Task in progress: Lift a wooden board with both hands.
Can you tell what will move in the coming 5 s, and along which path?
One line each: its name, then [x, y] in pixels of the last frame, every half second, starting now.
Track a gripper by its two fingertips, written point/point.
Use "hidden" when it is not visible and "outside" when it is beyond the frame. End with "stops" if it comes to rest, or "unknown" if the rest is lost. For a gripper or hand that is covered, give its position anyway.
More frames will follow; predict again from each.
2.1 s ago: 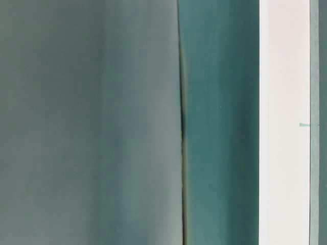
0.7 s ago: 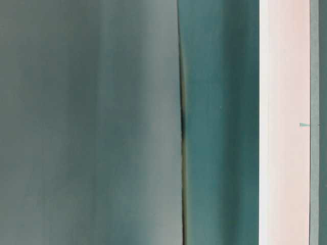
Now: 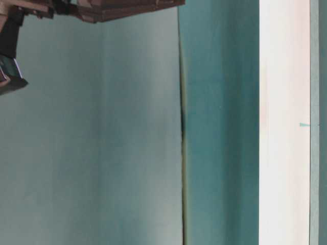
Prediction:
white wooden board: [285, 124] [285, 124] [285, 124] [285, 124] [285, 124] [285, 124] [285, 124] [284, 124] [251, 125] [191, 128] [130, 127]
right gripper: [184, 2]/[184, 0] [190, 3]/[189, 0] [199, 6]/[198, 0] [217, 7]/[215, 0] [250, 5]/[247, 0] [276, 1]/[273, 0] [284, 0]/[282, 0] [284, 0]/[282, 0] [251, 0]/[250, 0] [194, 1]/[193, 0] [131, 0]/[130, 0]

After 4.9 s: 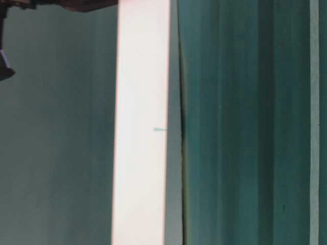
white wooden board: [141, 128] [81, 125] [35, 122] hidden hidden hidden hidden hidden [112, 119] [167, 120] [201, 122]
right gripper: [143, 0]/[142, 0] [80, 0]/[79, 0] outside outside outside outside outside outside [115, 0]/[114, 0] [170, 0]/[169, 0] [203, 0]/[202, 0]

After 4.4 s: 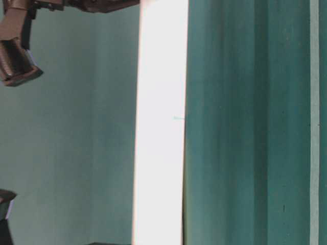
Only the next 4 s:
white wooden board: [160, 119] [195, 122] [230, 124] [265, 126] [274, 125] [282, 124] stops
right gripper: [165, 0]/[163, 0] [197, 0]/[196, 0] [230, 1]/[229, 0] [263, 1]/[261, 0] [273, 0]/[271, 0] [281, 0]/[279, 0] stops

